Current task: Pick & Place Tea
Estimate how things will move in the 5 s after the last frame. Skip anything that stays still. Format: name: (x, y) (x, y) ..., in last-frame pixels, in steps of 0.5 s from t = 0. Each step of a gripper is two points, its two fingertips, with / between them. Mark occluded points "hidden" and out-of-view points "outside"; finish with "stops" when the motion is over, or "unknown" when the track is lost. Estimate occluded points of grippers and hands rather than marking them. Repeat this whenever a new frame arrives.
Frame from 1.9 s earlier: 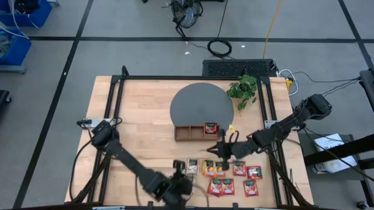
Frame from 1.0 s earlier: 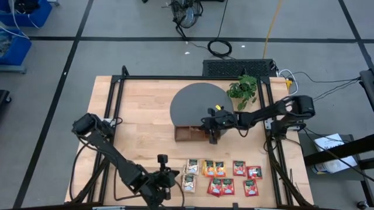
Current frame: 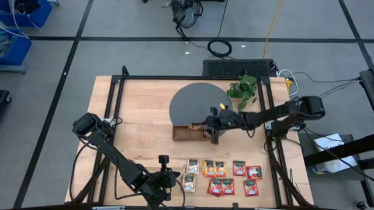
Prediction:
white tea packet: (188, 183) (188, 183) (188, 183) (188, 182) (188, 182) (187, 181) (187, 180) (189, 179) (191, 177) (191, 174) (195, 172)
white tea packet: (188, 184) (188, 184) (188, 184) (187, 184) (186, 183) (185, 183) (183, 184) (181, 185) (178, 185) stops
robot's left gripper: (181, 172)/(181, 173) (183, 180)/(183, 181) (185, 174)/(185, 177) (183, 171)/(185, 181) (185, 171)/(187, 181) (185, 176)/(185, 176) (186, 174)/(186, 174) (189, 174)/(189, 174) (192, 172)/(192, 172) (188, 167)/(188, 169) (187, 162)/(190, 170)
robot's right gripper: (198, 131)/(198, 127) (203, 175)/(203, 174) (193, 192)/(193, 192) (190, 191)/(190, 191) (190, 187)/(190, 186) (189, 182)/(189, 182) (189, 182)/(189, 182) (193, 178)/(192, 175) (193, 177)/(190, 167) (198, 190)/(195, 183) (192, 186)/(192, 186)

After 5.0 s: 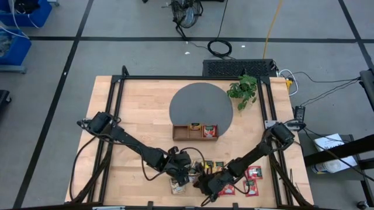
white tea packet: (195, 172) (196, 171) (198, 169) (192, 171) (187, 172) (191, 170) (192, 168) (192, 167) (192, 166) (187, 152) (183, 139)
white tea packet: (192, 166) hidden hidden hidden (191, 157) stops
robot's left gripper: (187, 162)/(190, 170) (187, 164)/(190, 172) (189, 166)/(189, 167) (189, 167)/(189, 168) (189, 169)/(189, 169) (191, 170)/(191, 170) (193, 166)/(193, 166) (193, 166)/(193, 166) (193, 165)/(193, 165) (193, 162)/(194, 167) (173, 175)/(173, 179)
robot's right gripper: (192, 186)/(192, 186) (192, 182)/(192, 182) (193, 181)/(193, 181) (198, 178)/(198, 178) (198, 175)/(197, 168) (194, 170)/(192, 162) (194, 170)/(192, 163) (193, 166)/(193, 165) (193, 164)/(193, 164) (194, 164)/(194, 164) (192, 151)/(192, 151)

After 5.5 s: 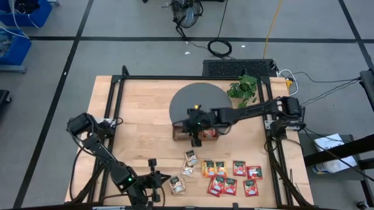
robot's left gripper: (171, 177)/(171, 177) (171, 177)/(171, 178) (171, 177)/(171, 178) (171, 176)/(171, 178) (175, 176)/(176, 177) (202, 182)/(201, 183) (212, 181)/(213, 183) (211, 182)/(212, 188) (213, 177)/(214, 183) (213, 172)/(214, 178) (213, 176)/(214, 181)
robot's right gripper: (181, 131)/(181, 131) (180, 126)/(180, 126) (181, 126)/(181, 124) (189, 126)/(189, 120) (220, 162)/(219, 157) (235, 172)/(235, 169) (225, 191)/(224, 188) (222, 192)/(222, 192) (223, 189)/(223, 189) (222, 187)/(222, 187) (221, 186)/(221, 186)

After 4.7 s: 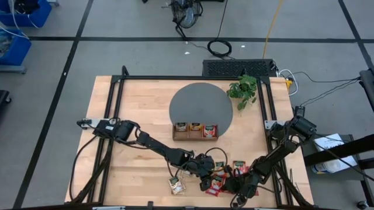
red tea packet: (217, 183) (218, 181) (218, 179) (219, 176) (220, 173) (221, 171) (221, 169) (218, 157) (210, 132) stops
robot's left gripper: (213, 174)/(214, 179) (214, 176)/(215, 182) (215, 180)/(215, 180) (216, 180)/(216, 180) (217, 171)/(217, 171) (218, 168)/(218, 168) (216, 168)/(216, 169) (198, 177)/(198, 183) (191, 182)/(191, 182) (192, 182)/(192, 183) (194, 179)/(194, 180)
robot's right gripper: (222, 187)/(222, 187) (220, 186)/(220, 186) (219, 185)/(219, 185) (223, 186)/(222, 181) (224, 176)/(222, 170) (221, 169)/(220, 166) (221, 166)/(221, 166) (222, 157)/(222, 157) (214, 133)/(214, 133) (211, 129)/(211, 129) (217, 127)/(217, 127)

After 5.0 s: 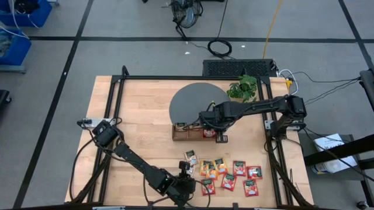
robot's left gripper: (195, 179)/(194, 180) (195, 179)/(195, 180) (195, 179)/(195, 179) (195, 178)/(195, 178) (199, 174)/(199, 175) (213, 168)/(214, 168) (217, 162)/(217, 169) (214, 160)/(216, 168) (214, 156)/(216, 164) stops
robot's right gripper: (217, 127)/(217, 127) (216, 129)/(216, 129) (215, 130)/(215, 128) (213, 123)/(213, 117) (217, 158)/(217, 158) (221, 169)/(221, 169) (221, 175)/(221, 175) (221, 172)/(221, 172) (220, 171)/(220, 171) (219, 170)/(219, 170) (220, 174)/(220, 174)

